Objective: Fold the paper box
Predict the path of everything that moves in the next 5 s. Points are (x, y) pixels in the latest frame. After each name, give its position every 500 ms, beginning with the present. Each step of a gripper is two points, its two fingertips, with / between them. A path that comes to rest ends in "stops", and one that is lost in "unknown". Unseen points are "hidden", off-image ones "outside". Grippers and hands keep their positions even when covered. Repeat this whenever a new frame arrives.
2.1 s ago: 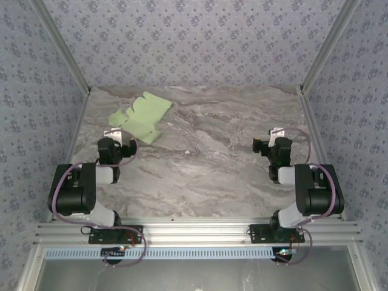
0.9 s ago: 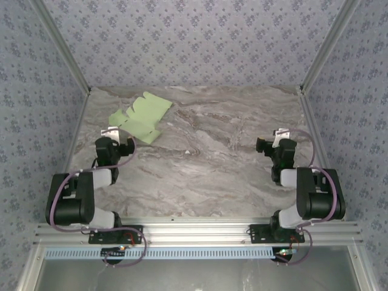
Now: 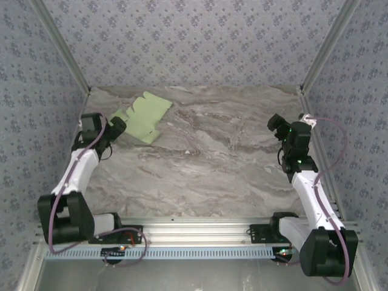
light green paper box: (142, 118) (142, 118) (165, 131) (188, 144) (206, 155) (207, 155) (208, 155) (211, 153) (212, 150) stops
robot's left gripper: (105, 139)/(120, 124) (119, 136)/(128, 129) (125, 126)/(125, 125) (175, 127)/(175, 128) (192, 131)/(192, 131) (194, 130)/(194, 130) (194, 132)/(195, 133) (168, 132)/(183, 136) (173, 138)/(187, 141) (173, 136)/(182, 138) (176, 141)/(177, 141)
robot's right gripper: (277, 117)/(295, 130) (250, 128)/(269, 138) (238, 129)/(259, 136) (234, 123)/(256, 122) (225, 132)/(239, 124) (218, 136)/(228, 127) (220, 125)/(220, 125) (232, 128)/(232, 128) (239, 130)/(239, 130) (240, 132)/(240, 132) (239, 134)/(242, 132)

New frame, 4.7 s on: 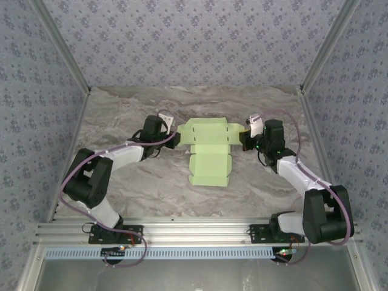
light green paper box: (210, 149) (213, 150) (214, 150) (212, 154) (211, 157) (211, 155) (213, 159) (220, 168) (221, 175) (220, 174) (215, 163)
robot's left gripper: (176, 135)/(179, 136) (176, 140)/(176, 140) (182, 140)/(182, 140) (180, 140)/(181, 140) (172, 142)/(181, 144) (160, 146)/(178, 154) (167, 144)/(182, 156) (179, 142)/(190, 156) (187, 149)/(197, 163) (184, 156)/(194, 169) (176, 150)/(187, 163)
robot's right gripper: (240, 132)/(240, 132) (237, 132)/(245, 130) (214, 115)/(221, 109) (216, 133)/(217, 128) (211, 135)/(211, 135) (212, 140)/(212, 140) (214, 140)/(214, 138) (217, 144)/(217, 143) (216, 148)/(216, 147) (210, 146)/(210, 146) (208, 145)/(208, 145)

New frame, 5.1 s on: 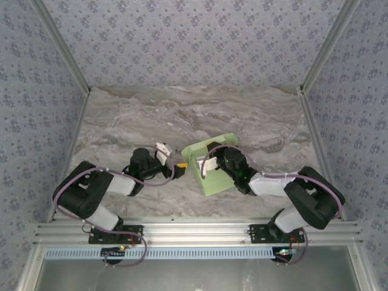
light green paper box: (215, 163) (215, 165) (218, 168) (220, 170) (220, 171) (221, 170) (219, 168) (218, 166) (215, 167) (211, 169) (201, 172)
robot's left gripper: (176, 151)/(187, 164) (181, 153)/(187, 160) (180, 156)/(187, 166) (178, 155)/(189, 171) (181, 158)/(188, 168) (191, 162)/(195, 169) (194, 161)/(198, 167) (193, 155)/(198, 161) (195, 152)/(202, 159) (195, 149)/(199, 153) (197, 147)/(198, 148)
robot's right gripper: (207, 144)/(207, 144) (208, 145)/(208, 145) (210, 149)/(210, 149) (211, 149)/(211, 149) (211, 150)/(211, 150) (210, 149)/(210, 149) (210, 147)/(210, 146) (210, 148)/(210, 148) (211, 147)/(211, 147) (211, 150)/(211, 150) (207, 156)/(209, 152)

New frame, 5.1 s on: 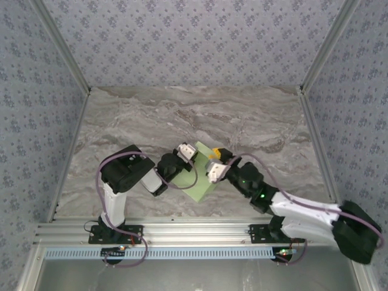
light green paper box: (198, 172) (198, 173) (199, 173) (200, 173) (198, 173) (198, 173) (199, 175) (201, 174) (203, 173) (203, 176) (201, 180)
robot's left gripper: (196, 147)/(197, 148) (197, 150)/(198, 151) (197, 151)/(199, 153) (200, 151)/(201, 153) (195, 151)/(199, 155) (195, 147)/(199, 150) (198, 153)/(199, 155) (199, 152)/(200, 153) (195, 149)/(201, 154) (190, 148)/(199, 157) (176, 135)/(188, 142)
robot's right gripper: (210, 155)/(214, 149) (235, 140)/(248, 135) (212, 149)/(217, 150) (204, 145)/(210, 148) (200, 146)/(205, 147) (199, 148)/(204, 149) (201, 149)/(206, 151) (202, 149)/(207, 151) (207, 148)/(213, 150) (208, 151)/(213, 152) (204, 156)/(209, 155)

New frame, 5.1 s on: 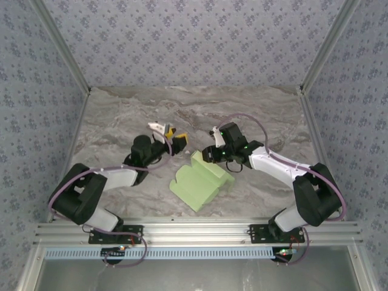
robot's left gripper: (175, 130)/(186, 135) (184, 146)/(192, 147) (187, 148)/(193, 149) (179, 147)/(191, 150) (171, 144)/(182, 157) (180, 148)/(183, 166) (188, 155)/(187, 171) (188, 158)/(187, 173) (189, 162)/(188, 171) (190, 163)/(191, 171) (186, 161)/(188, 168)
robot's right gripper: (203, 156)/(208, 155) (202, 155)/(208, 153) (202, 155)/(207, 153) (199, 156)/(204, 154) (195, 155)/(197, 151) (192, 161)/(193, 157) (191, 162)/(191, 158) (191, 162)/(191, 159) (192, 163)/(192, 159) (198, 162)/(200, 153) (236, 139)/(245, 136)

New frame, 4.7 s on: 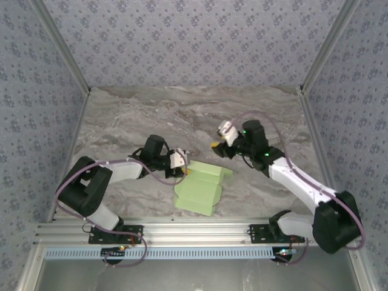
light green paper box: (200, 186) (198, 177) (194, 172) (191, 171) (189, 171) (187, 170) (187, 167) (188, 164) (191, 162) (194, 159) (198, 156)
robot's left gripper: (189, 163)/(189, 171) (182, 157)/(185, 164) (175, 151)/(178, 158) (174, 150)/(178, 156) (174, 150)/(177, 156) (171, 149)/(174, 155) (168, 147)/(172, 153) (168, 146)/(172, 153) (166, 145)/(171, 151) (170, 144)/(175, 150) (172, 145)/(178, 150)
robot's right gripper: (211, 145)/(218, 137) (234, 144)/(243, 141) (223, 146)/(227, 138) (211, 154)/(212, 147) (212, 158)/(214, 146) (211, 161)/(212, 147) (209, 158)/(212, 144) (204, 154)/(206, 143) (199, 150)/(201, 142) (196, 138)/(202, 133) (201, 130)/(204, 128)

